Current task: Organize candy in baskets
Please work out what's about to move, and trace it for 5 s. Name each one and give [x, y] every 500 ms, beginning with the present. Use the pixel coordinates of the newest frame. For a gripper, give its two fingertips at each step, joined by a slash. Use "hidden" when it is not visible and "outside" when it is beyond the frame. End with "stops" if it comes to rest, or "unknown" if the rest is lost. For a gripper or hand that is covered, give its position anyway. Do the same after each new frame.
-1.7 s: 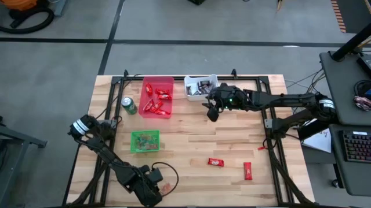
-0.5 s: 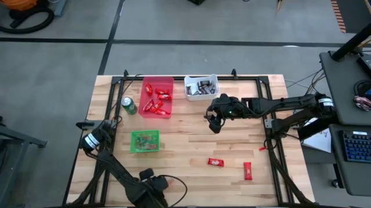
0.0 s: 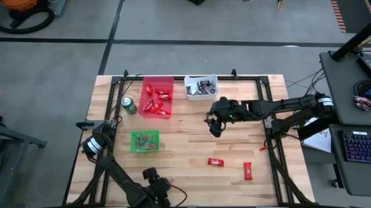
robot's left gripper: [164, 179]/[167, 186] [167, 176]/[171, 185] [168, 179]/[171, 186] [167, 180]/[168, 181] [151, 150]/[151, 150] [145, 140]/[145, 141] [144, 139]/[148, 143] [162, 139]/[163, 144] [170, 151]/[170, 151] [173, 150]/[173, 150] [174, 146]/[174, 146]
robot's right gripper: [205, 120]/[207, 114] [205, 120]/[207, 115] [206, 121]/[208, 115] [206, 121]/[208, 115] [206, 121]/[208, 116] [206, 121]/[208, 116] [206, 126]/[208, 121] [215, 146]/[215, 140] [216, 154]/[216, 147] [218, 157]/[217, 150] [216, 164]/[215, 157]

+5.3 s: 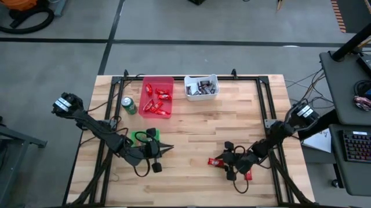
red candy bar: [216, 162] [216, 162] [210, 148] [199, 128] [185, 110] [175, 107] [165, 105] [163, 104] stops
robot's left gripper: [174, 146]/[174, 146] [174, 146]/[174, 146] [173, 147]/[173, 147] [166, 142]/[166, 142] [159, 135]/[159, 135] [156, 129]/[156, 129] [157, 130]/[157, 130] [161, 134]/[161, 134] [164, 136]/[164, 136] stops
robot's right gripper: [215, 167]/[215, 160] [216, 164]/[216, 159] [214, 160]/[214, 158] [202, 129]/[202, 127] [182, 105]/[183, 104] [166, 97]/[166, 95] [163, 101]/[166, 94] [183, 123]/[184, 117] [215, 148]/[217, 141] [243, 165]/[249, 159] [247, 175]/[253, 172]

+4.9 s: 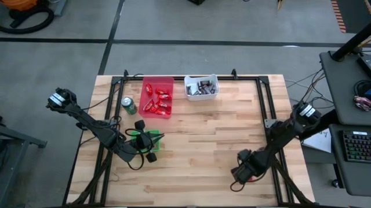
red candy bar: [248, 171] [248, 170] [230, 166] [210, 162] [199, 166] [198, 170] [198, 171] [197, 168] [185, 153] [181, 145] [177, 137]
robot's left gripper: [164, 135]/[164, 135] [165, 135]/[165, 135] [168, 144]/[168, 144] [171, 151]/[171, 151] [179, 154]/[179, 162] [193, 160]/[192, 168] [195, 166]/[194, 172] [193, 167]/[193, 167] [185, 153]/[185, 153] [184, 149]/[184, 149] [184, 149]/[184, 149]
robot's right gripper: [246, 175]/[253, 172] [245, 173]/[251, 170] [241, 170]/[242, 168] [211, 163]/[212, 162] [198, 167]/[198, 166] [197, 171]/[196, 170] [197, 170]/[196, 169] [196, 167]/[195, 165] [190, 151]/[189, 145] [190, 150]/[189, 142] [185, 150]/[185, 142]

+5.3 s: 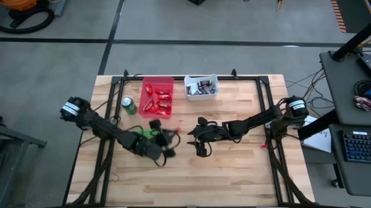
red candy bar: [175, 132] [168, 121] [161, 109] [156, 101] stops
robot's left gripper: [179, 134]/[179, 134] [164, 95]/[164, 95] [154, 85]/[156, 86] [161, 95]/[164, 97] [163, 128]/[163, 131] [153, 122]/[153, 125] [149, 123]/[149, 126] [143, 124]/[143, 127] [146, 130]/[146, 133] [148, 127]/[148, 130] [150, 129]/[149, 131]
robot's right gripper: [187, 142]/[187, 135] [187, 143]/[187, 135] [187, 143]/[187, 135] [188, 148]/[187, 140] [192, 146]/[191, 138] [203, 133]/[202, 125] [216, 125]/[216, 118] [226, 122]/[227, 114] [230, 121]/[230, 113] [230, 119]/[231, 111] [231, 122]/[231, 118]

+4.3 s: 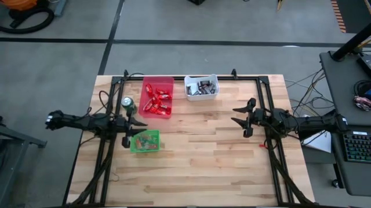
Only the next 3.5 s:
robot's right gripper: [229, 119]/[230, 112] [231, 120]/[231, 114] [231, 121]/[231, 118] [231, 121]/[231, 118] [234, 126]/[233, 123] stops

